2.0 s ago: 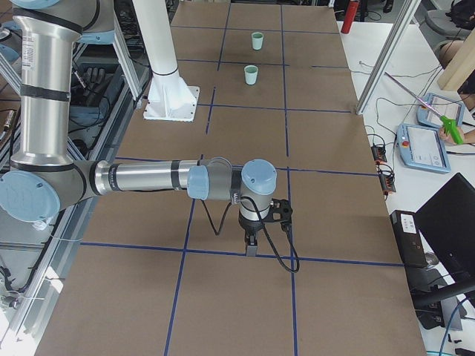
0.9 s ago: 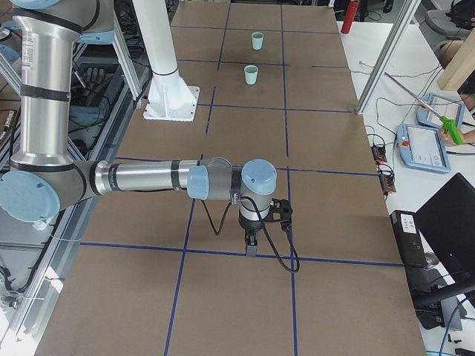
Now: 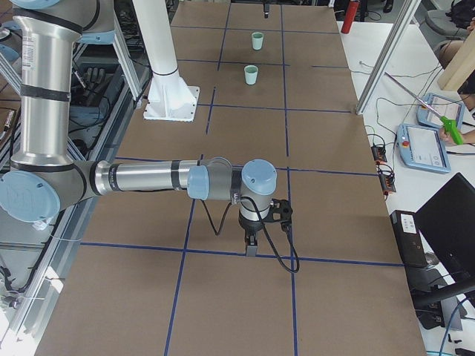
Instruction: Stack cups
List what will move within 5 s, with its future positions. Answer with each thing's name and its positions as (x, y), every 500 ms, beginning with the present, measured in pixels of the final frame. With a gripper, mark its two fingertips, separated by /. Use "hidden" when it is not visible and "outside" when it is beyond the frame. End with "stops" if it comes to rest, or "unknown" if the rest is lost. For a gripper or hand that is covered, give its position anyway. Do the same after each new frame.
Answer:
mint green cup: (258, 41) (258, 41) (258, 41) (258, 41) (258, 39) (260, 31) (261, 23) (259, 30) (255, 47) (253, 57) (254, 59)
right gripper: (266, 18)/(266, 13) (262, 29)/(260, 24) (260, 32)/(259, 28) (259, 35)/(258, 31) (258, 35)/(257, 32) (260, 26)/(259, 24) (261, 18)/(261, 15) (259, 24)/(258, 22) (255, 41)/(253, 39) (253, 52)/(252, 49) (254, 54)/(253, 52)

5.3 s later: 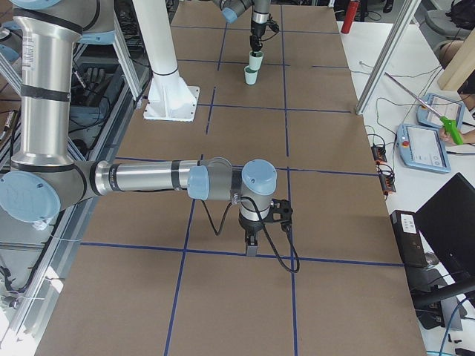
mint green cup: (255, 61) (254, 64) (253, 68) (252, 72) stops

